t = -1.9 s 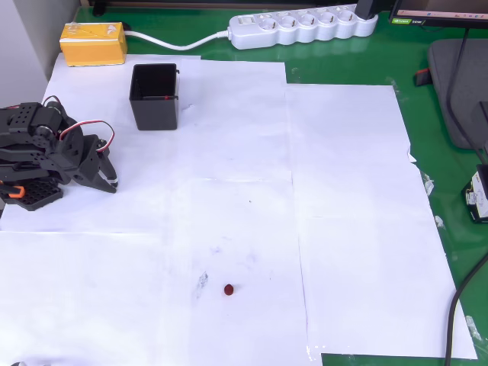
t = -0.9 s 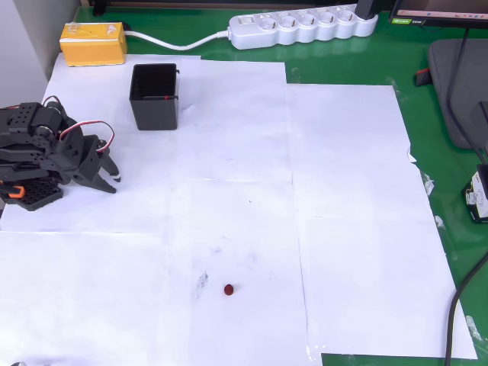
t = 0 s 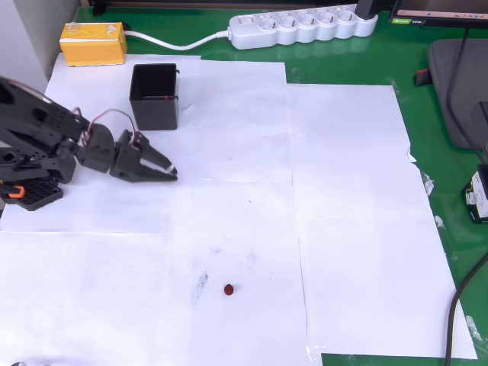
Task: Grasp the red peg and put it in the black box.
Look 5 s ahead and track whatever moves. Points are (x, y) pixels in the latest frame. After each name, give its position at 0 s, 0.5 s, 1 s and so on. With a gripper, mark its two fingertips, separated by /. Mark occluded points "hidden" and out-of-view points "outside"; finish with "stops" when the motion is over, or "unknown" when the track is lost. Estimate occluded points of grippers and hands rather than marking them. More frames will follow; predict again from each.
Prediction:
black robot gripper: (177, 179)/(176, 173) (192, 190)/(191, 184) (207, 201)/(206, 195) (209, 215)/(210, 208) (209, 229)/(210, 222) (209, 244)/(211, 236) (191, 269)/(201, 255) (188, 285)/(209, 249) (198, 287)/(219, 243) (209, 294)/(231, 247) (219, 302)/(242, 253)

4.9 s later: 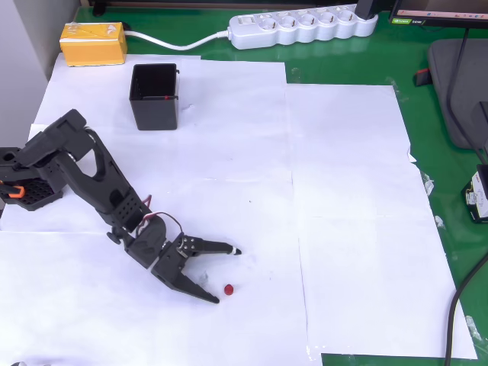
red peg: (229, 290) (229, 290) (229, 290) (229, 290) (229, 290) (229, 290) (229, 290) (228, 291) (227, 291) (224, 281) (209, 247)
black robot gripper: (218, 301)/(241, 252) (224, 304)/(246, 255) (225, 304)/(247, 254) (226, 302)/(248, 252) (227, 299)/(248, 250) (227, 299)/(249, 255) (227, 299)/(240, 278) (227, 299)/(234, 289) (227, 298)/(234, 288) (222, 290)/(230, 279) (206, 254)/(214, 243)

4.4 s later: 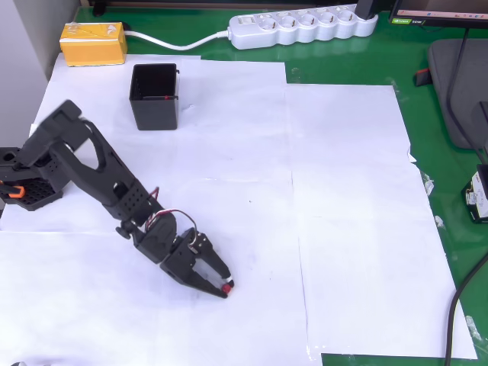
red peg: (226, 288) (212, 254) (197, 219) (181, 175) (163, 125) (155, 89) (164, 76) (159, 87) (160, 99) stops
black robot gripper: (226, 297)/(233, 286) (209, 261)/(217, 250) (193, 226)/(202, 215) (176, 182)/(185, 171) (159, 133)/(165, 122) (150, 96)/(156, 86) (160, 83)/(165, 74) (155, 86)/(162, 70) (148, 98)/(156, 77) (130, 131)/(136, 116) (112, 163)/(115, 155)

